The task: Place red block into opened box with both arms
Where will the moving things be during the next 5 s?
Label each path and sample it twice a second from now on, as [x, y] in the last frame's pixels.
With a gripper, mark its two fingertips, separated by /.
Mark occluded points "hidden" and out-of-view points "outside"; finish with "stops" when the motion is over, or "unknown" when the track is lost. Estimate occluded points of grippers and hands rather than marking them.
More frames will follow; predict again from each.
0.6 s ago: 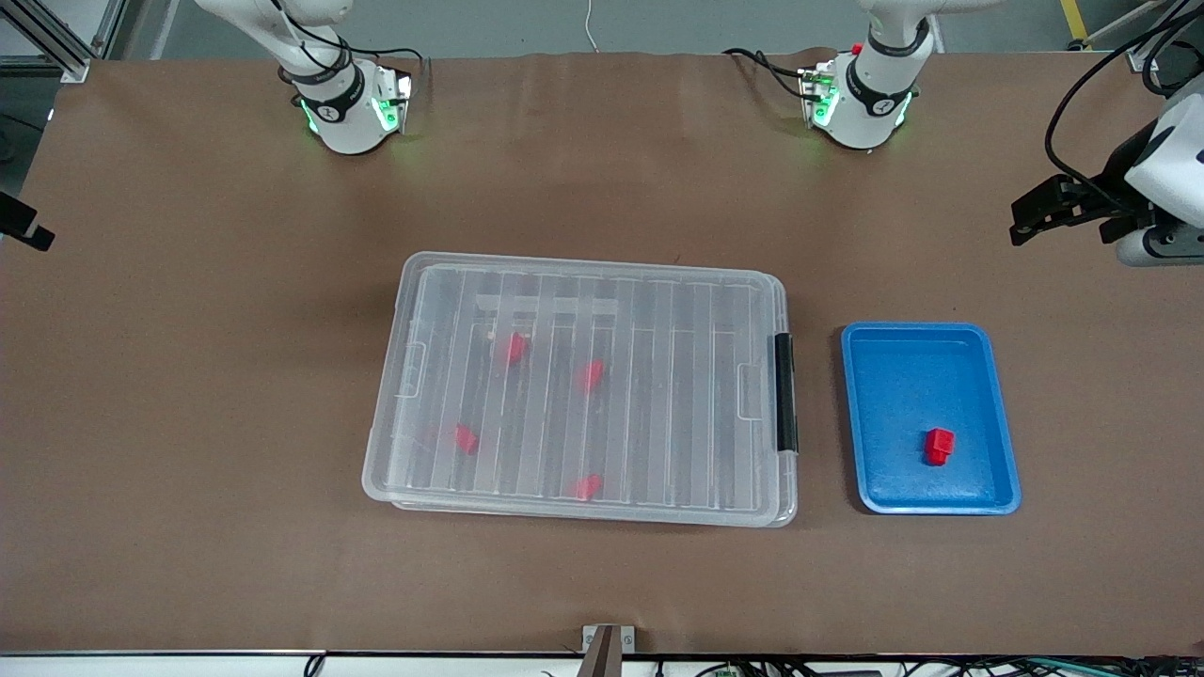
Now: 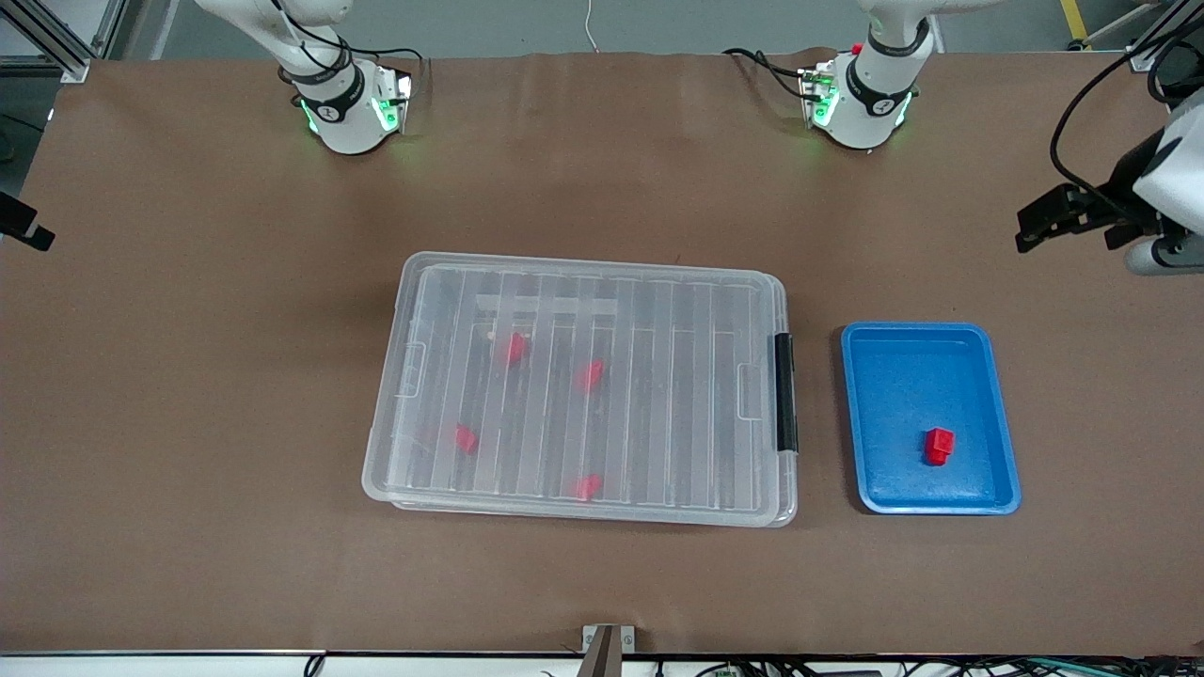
clear plastic box lid: [581, 387] [581, 387] [581, 387] [581, 387] [581, 387] [556, 387] [502, 386] [443, 382] stops
robot's left gripper: [1021, 249]/[1102, 246] [998, 359]/[1063, 351] [946, 424]/[996, 416] [916, 442]/[960, 434] [931, 445]/[951, 442] [947, 441]/[968, 439] [867, 403]/[889, 400] [750, 373]/[773, 370] [690, 390]/[711, 389] [675, 394]/[694, 396] [665, 396]/[704, 399]
robot's right gripper: outside/[49, 243] [70, 279]/[143, 282] [241, 386]/[303, 385] [316, 399]/[375, 396] [335, 413]/[392, 410] [314, 416]/[371, 416] [248, 405]/[305, 410] [189, 399]/[248, 406] [109, 404]/[177, 414] outside/[17, 260] outside/[64, 247]

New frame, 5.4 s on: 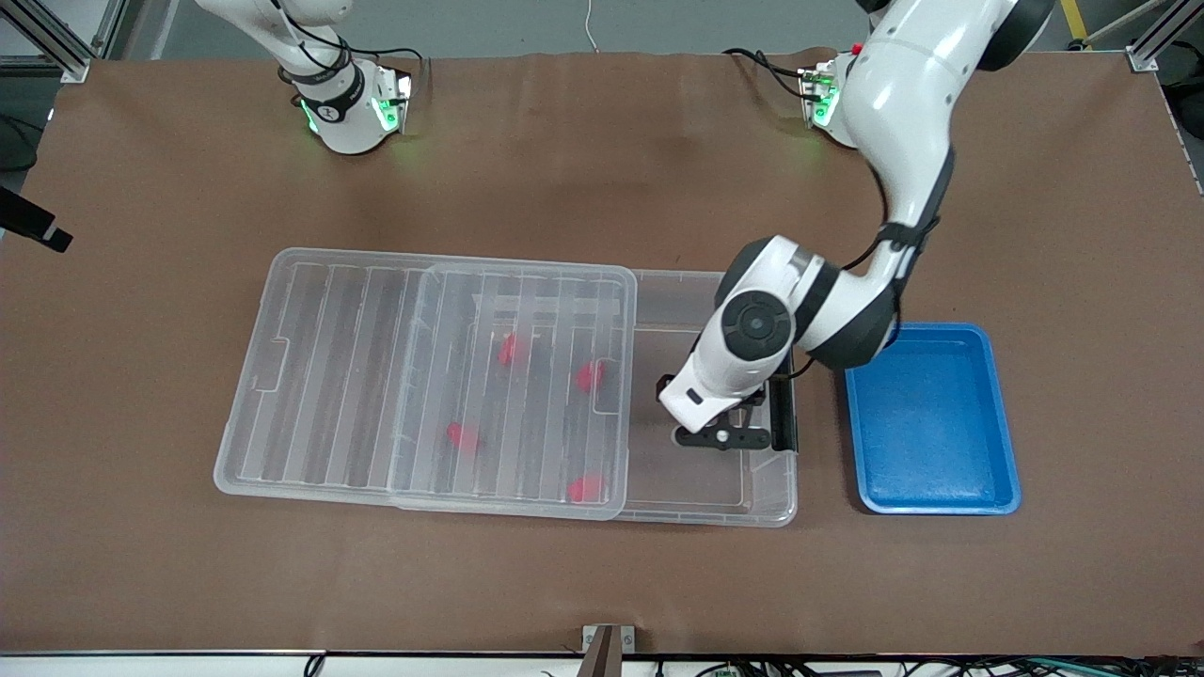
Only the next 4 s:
clear plastic box lid: [435, 382] [435, 382] [435, 382] [436, 382] [457, 382] [524, 384] [555, 385] stops
robot's left gripper: [674, 400]/[729, 402] [775, 384]/[843, 377] [973, 354]/[1049, 344] [1026, 273]/[1111, 269] [1036, 208]/[1123, 208] [1029, 204]/[1116, 205] [1027, 203]/[1114, 205] [1001, 199]/[1087, 205] [1004, 197]/[1091, 202]
robot's right gripper: outside/[66, 245] outside/[70, 244] [124, 362]/[145, 359] [206, 381]/[206, 381] [261, 383]/[262, 383] [333, 387]/[333, 387] [361, 387]/[361, 386] [314, 396]/[331, 393] [83, 315]/[150, 322]

